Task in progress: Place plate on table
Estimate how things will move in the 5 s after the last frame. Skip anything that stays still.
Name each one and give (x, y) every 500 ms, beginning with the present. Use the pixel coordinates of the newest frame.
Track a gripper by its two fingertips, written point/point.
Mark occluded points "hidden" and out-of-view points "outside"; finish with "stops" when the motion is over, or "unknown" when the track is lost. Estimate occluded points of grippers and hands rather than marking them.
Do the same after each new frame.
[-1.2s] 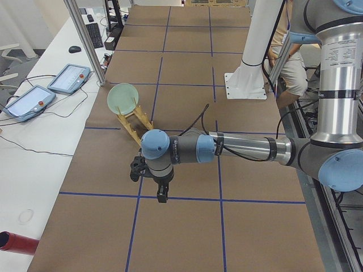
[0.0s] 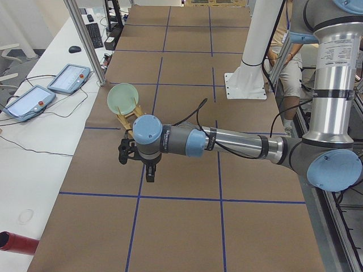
pale green plate: (123, 99) (123, 99) (123, 99) (123, 99) (123, 99) (123, 99) (132, 94) (145, 88) (158, 83) (179, 96) (185, 102)
robot's left gripper: (152, 177)/(153, 156) (137, 144)/(134, 125) (126, 108)/(120, 92) (123, 95)/(116, 81) (120, 93)/(115, 81) (117, 88)/(116, 86) (111, 74)/(111, 74) (122, 63)/(122, 62) (151, 72)/(151, 72) (173, 88)/(173, 88) (181, 93)/(181, 93)

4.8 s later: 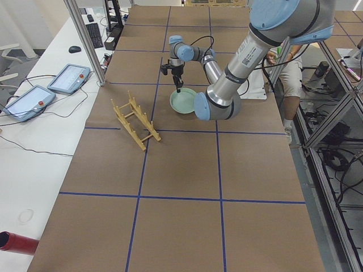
robot's left gripper: (179, 92)/(178, 92) (176, 89)/(174, 85) (149, 90)/(148, 81) (142, 140)/(145, 125) (157, 200)/(162, 179) (163, 202)/(165, 180) (167, 201)/(169, 180) (167, 200)/(169, 179) (159, 196)/(162, 176) (159, 198)/(162, 178) (159, 199)/(162, 179)

